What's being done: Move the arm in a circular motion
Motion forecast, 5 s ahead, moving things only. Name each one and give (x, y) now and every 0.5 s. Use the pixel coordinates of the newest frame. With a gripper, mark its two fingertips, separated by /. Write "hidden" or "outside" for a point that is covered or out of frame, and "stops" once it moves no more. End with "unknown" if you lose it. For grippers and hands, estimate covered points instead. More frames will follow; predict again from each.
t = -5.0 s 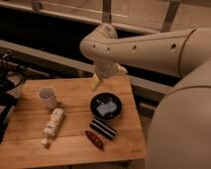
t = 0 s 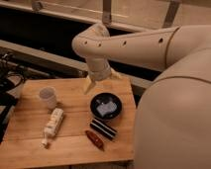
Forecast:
robot's right gripper: (89, 94)/(118, 81) (92, 100)/(121, 86) (89, 102)/(119, 88) (88, 103)/(118, 89) (90, 100)/(122, 88) (99, 86)/(129, 79) (97, 83)/(127, 76) (90, 91)/(120, 82) (85, 94)/(116, 84) (91, 100)/(123, 90) (90, 99)/(121, 89)

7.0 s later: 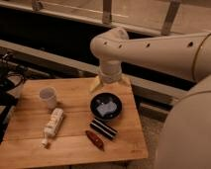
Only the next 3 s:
robot's right gripper: (94, 95)/(124, 87) (104, 83)/(134, 80) (98, 85)/(127, 80) (90, 90)/(120, 83) (87, 91)/(117, 84) (94, 98)/(125, 91) (95, 96)/(126, 88)

